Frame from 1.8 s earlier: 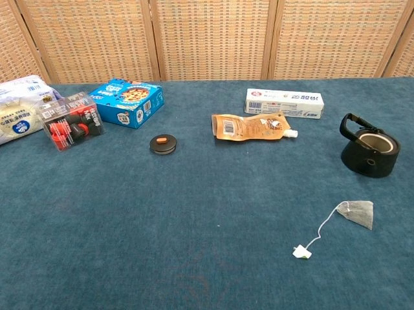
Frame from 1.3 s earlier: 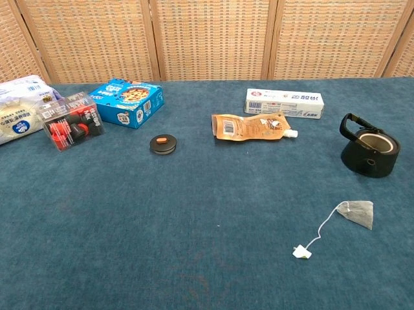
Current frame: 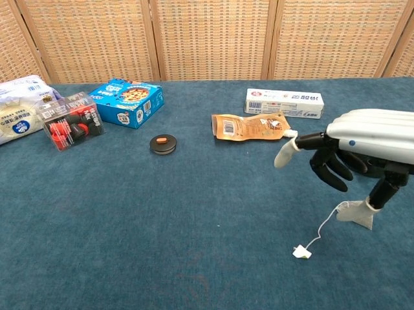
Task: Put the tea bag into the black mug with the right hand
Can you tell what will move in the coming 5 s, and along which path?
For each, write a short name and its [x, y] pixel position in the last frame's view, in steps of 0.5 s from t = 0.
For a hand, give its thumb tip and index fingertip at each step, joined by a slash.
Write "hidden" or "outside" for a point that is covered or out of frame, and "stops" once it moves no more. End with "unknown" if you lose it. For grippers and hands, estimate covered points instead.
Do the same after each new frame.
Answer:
right hand: [338, 217]/[278, 165] [336, 238]/[287, 202] [333, 250]/[301, 226] [326, 254]/[305, 235] [319, 253]/[304, 240] [318, 260]/[304, 249] [316, 262]/[305, 253] [312, 261]/[306, 253] [302, 254]/[302, 249] [299, 244]/[301, 239] [304, 212]/[306, 207]

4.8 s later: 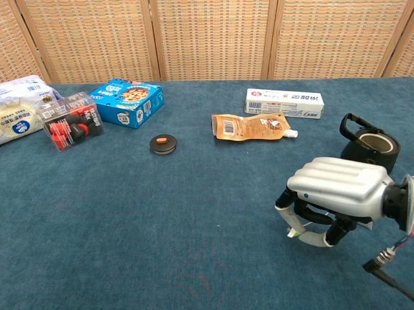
tea bag with string and tag: [357, 213] [357, 213] [294, 187] [313, 164] [327, 129] [342, 115] [373, 107] [364, 126] [373, 135] [376, 142] [376, 142]
right hand: [300, 237]/[302, 232] [309, 174]/[312, 169] [320, 121]/[323, 115] [324, 82]/[327, 76] [346, 45]/[351, 38] [378, 26]/[384, 19] [402, 30]/[408, 24] [404, 45]/[410, 39] [398, 63]/[404, 56] [397, 90]/[402, 84] [384, 113]/[385, 109]

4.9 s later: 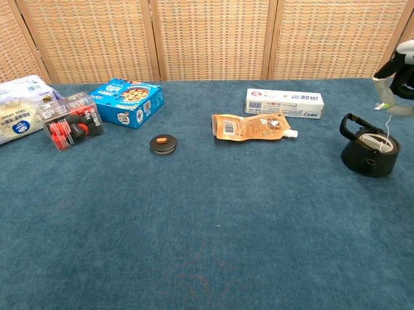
right hand: [387, 110]/[391, 105] [369, 124]/[364, 124] [359, 119]/[340, 118] [384, 105]/[354, 119] [395, 116]/[368, 128] [395, 125]/[370, 138] [390, 133]/[369, 143] [386, 137]/[367, 146] [393, 123]/[371, 135] [392, 130]/[369, 143] [389, 133]/[368, 144]

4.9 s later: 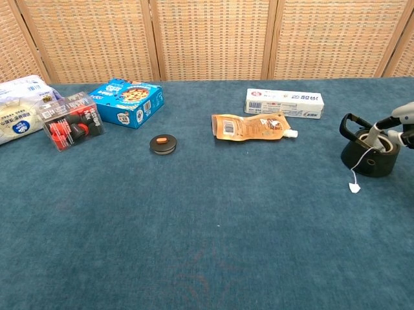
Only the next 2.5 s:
right hand: [389, 134]/[367, 146] [392, 128]/[371, 138] [402, 106]/[375, 115] outside outside outside

